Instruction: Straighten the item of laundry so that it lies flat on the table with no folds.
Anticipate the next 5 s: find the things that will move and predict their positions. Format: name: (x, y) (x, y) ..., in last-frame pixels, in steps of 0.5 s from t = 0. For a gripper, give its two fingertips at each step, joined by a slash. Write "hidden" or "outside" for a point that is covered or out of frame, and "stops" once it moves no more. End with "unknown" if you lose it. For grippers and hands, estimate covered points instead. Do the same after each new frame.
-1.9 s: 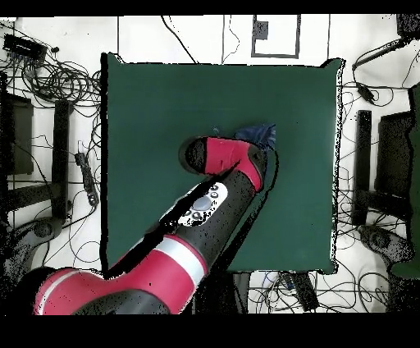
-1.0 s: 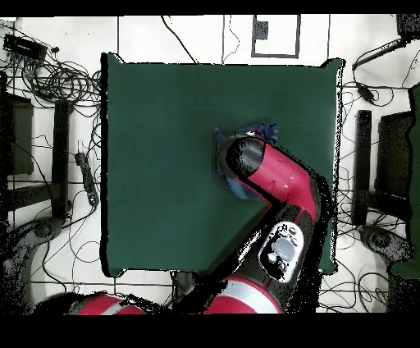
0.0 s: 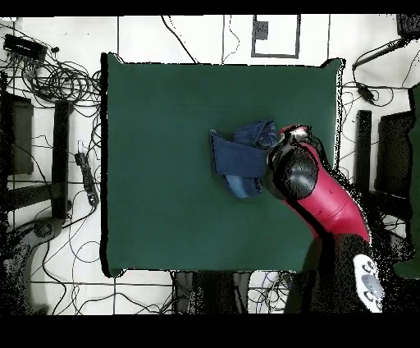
gripper: (304, 128)/(307, 142) (294, 133)/(298, 145) (274, 132)/(280, 144) (268, 127)/(273, 138) (264, 122)/(269, 133) (249, 124)/(256, 135) (243, 125)/(249, 136) (247, 123)/(254, 133) (262, 127)/(268, 139) (274, 132)/(279, 144) (270, 138)/(276, 150)

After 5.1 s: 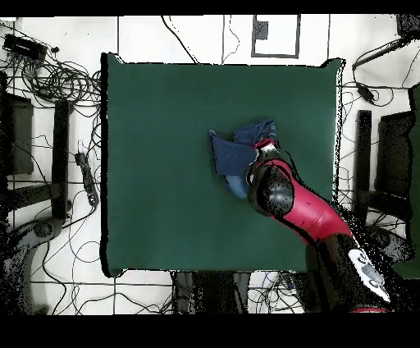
gripper: (270, 139)/(276, 151) (268, 146)/(274, 157) (268, 152)/(273, 163) (271, 153)/(277, 164) (287, 150)/(293, 160) (294, 147)/(299, 157) (286, 141)/(291, 151) (275, 138)/(280, 148) (270, 141)/(275, 151) stops

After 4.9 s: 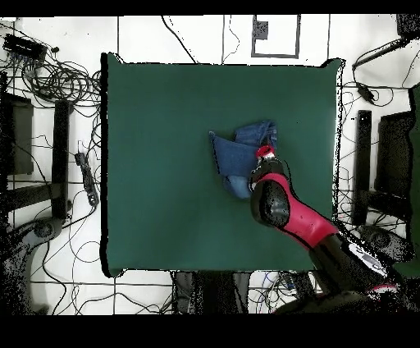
blue denim jeans: (246, 158) (244, 156) (241, 155) stops
gripper: (270, 139)/(274, 149) (266, 136)/(270, 144) (264, 139)/(264, 139) (261, 138)/(261, 138) (258, 140)/(258, 140) (263, 141)/(263, 141) (276, 143)/(276, 143) (279, 146)/(284, 154) (282, 139)/(288, 149) (281, 130)/(287, 140) (276, 123)/(282, 133)

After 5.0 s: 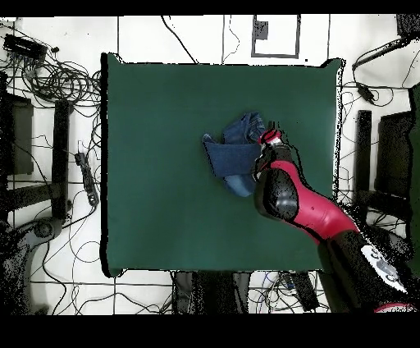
blue denim jeans: (240, 154) (240, 154) (237, 155) (237, 155) (239, 155) (238, 155) (234, 153) (229, 153) (223, 155) (230, 160) (253, 168)
gripper: (276, 123)/(282, 134) (266, 123)/(273, 133) (253, 130)/(259, 139) (252, 130)/(258, 140) (255, 132)/(261, 142) (257, 132)/(260, 142) (253, 135)/(253, 135) (245, 132)/(245, 132) (237, 138)/(237, 138) (246, 147)/(246, 147) (280, 159)/(280, 159)

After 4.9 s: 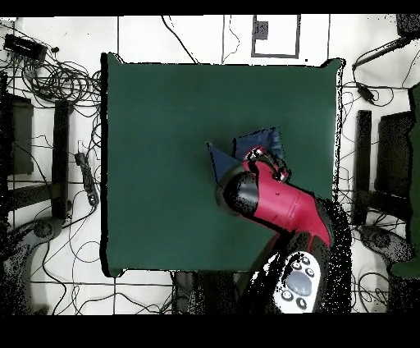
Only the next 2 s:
blue denim jeans: (249, 166) (266, 175) (283, 187) (291, 198) (297, 206)
gripper: (272, 154)/(272, 154) (292, 173)/(292, 173) (300, 187)/(300, 187) (312, 203)/(312, 203) (318, 211)/(318, 211)

